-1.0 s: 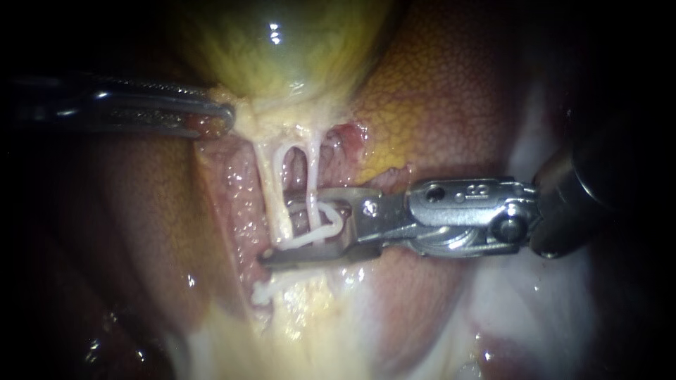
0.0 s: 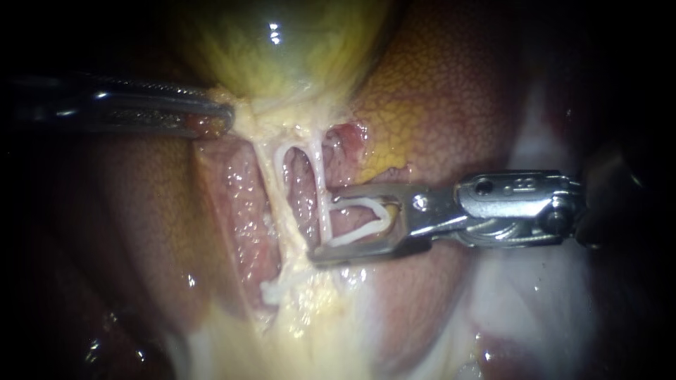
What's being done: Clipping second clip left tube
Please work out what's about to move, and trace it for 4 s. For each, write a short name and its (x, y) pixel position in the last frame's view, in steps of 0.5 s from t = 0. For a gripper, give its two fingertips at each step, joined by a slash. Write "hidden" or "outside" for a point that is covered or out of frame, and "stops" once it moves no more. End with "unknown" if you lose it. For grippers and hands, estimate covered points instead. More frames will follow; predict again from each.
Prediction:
white surgical clip: (355, 222) (384, 226) (365, 239) (342, 233) (324, 229) (294, 265) (277, 274) (269, 268) (264, 264)
right gripper: (328, 196)/(312, 256) (345, 204)/(342, 272) (324, 214)/(330, 288) (301, 210)/(307, 279) (286, 208)/(285, 273) (250, 244)/(262, 316) (229, 256)/(243, 326) (218, 261)/(226, 300) (211, 264)/(215, 284)

